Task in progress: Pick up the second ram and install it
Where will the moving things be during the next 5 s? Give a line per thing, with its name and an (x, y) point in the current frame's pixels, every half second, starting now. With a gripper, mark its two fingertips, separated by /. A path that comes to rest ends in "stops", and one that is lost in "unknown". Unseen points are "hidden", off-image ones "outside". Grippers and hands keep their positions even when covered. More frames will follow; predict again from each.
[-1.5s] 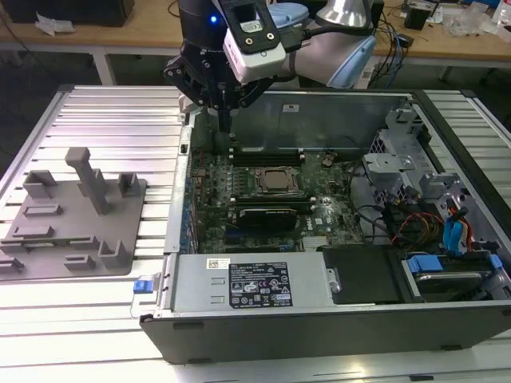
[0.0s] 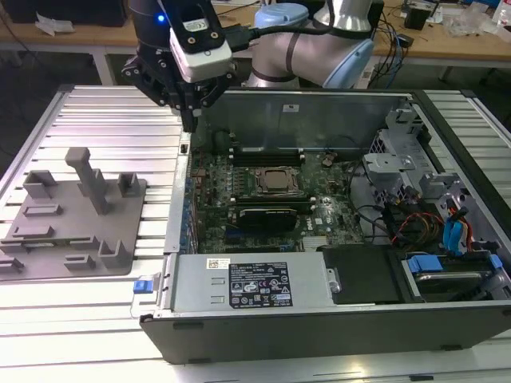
gripper: (181, 142)/(181, 142) (171, 142)/(171, 142) (163, 142)/(163, 142) (150, 142)/(150, 142) (139, 142)/(139, 142) (127, 142)/(127, 142) (113, 142)/(113, 142) (101, 143)/(101, 143) (89, 143)/(89, 143) (80, 144)/(80, 144) (66, 145)/(66, 145)

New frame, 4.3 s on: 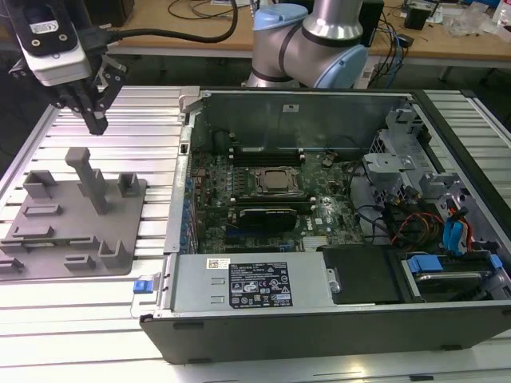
gripper: (85, 143)/(85, 143) (72, 144)/(72, 144) (56, 146)/(56, 146) (44, 150)/(44, 150) (33, 156)/(33, 156) (26, 168)/(26, 168) (15, 180)/(15, 180) (13, 189)/(13, 189) (11, 194)/(11, 194) (10, 195)/(10, 195) (9, 199)/(9, 199)

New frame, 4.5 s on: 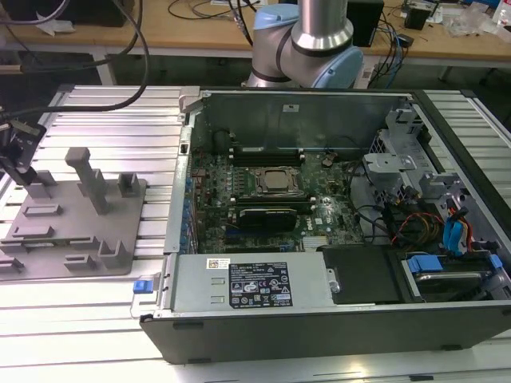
gripper: (10, 195)/(10, 195) (9, 199)/(9, 199) (6, 201)/(6, 201) (6, 201)/(6, 201) (6, 201)/(6, 201) (6, 201)/(6, 201) (5, 201)/(5, 201) stops

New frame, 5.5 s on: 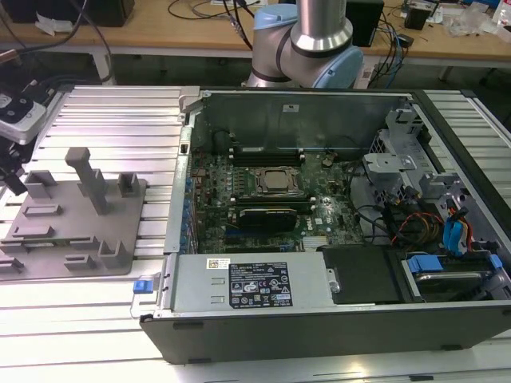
gripper: (1, 204)/(1, 204) (1, 205)/(1, 205) (1, 207)/(1, 207) (1, 208)/(1, 208) (1, 210)/(1, 210) (1, 212)/(1, 212) (2, 215)/(2, 215) (5, 220)/(5, 220) (7, 228)/(7, 228) (10, 232)/(10, 232) (13, 236)/(13, 236)

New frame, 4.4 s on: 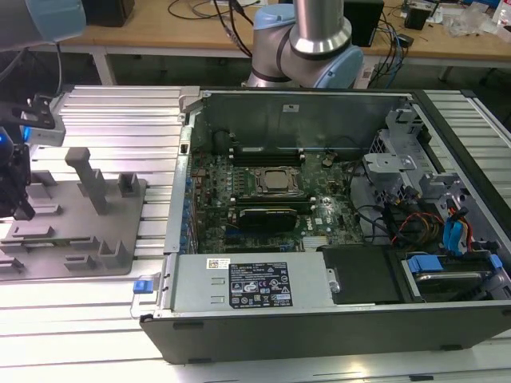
gripper: (9, 232)/(9, 232) (12, 236)/(12, 236) (14, 242)/(14, 242) (15, 246)/(15, 246) (17, 248)/(17, 248) (17, 249)/(17, 249) (17, 248)/(16, 251) (20, 246)/(16, 257) (22, 249)/(18, 260) stops

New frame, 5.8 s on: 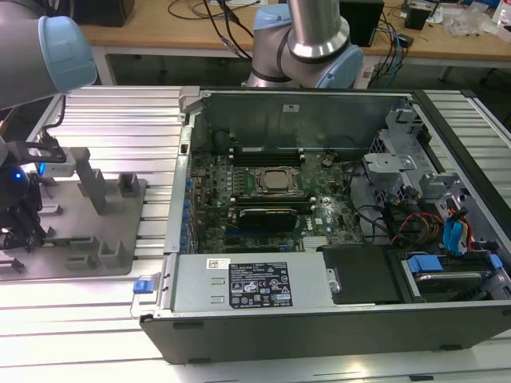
green RAM stick: (46, 243) (46, 243) (46, 242) (46, 242) (45, 241) (45, 240) (43, 238) (40, 233) (36, 227) (32, 221) (27, 214)
gripper: (21, 253)/(19, 259) (20, 256)/(20, 256) (20, 256)/(20, 256) (20, 256)/(20, 256) (19, 254)/(19, 254) (18, 253)/(18, 253) (17, 251)/(17, 251) (9, 243)/(9, 243) (4, 237)/(4, 237) outside outside

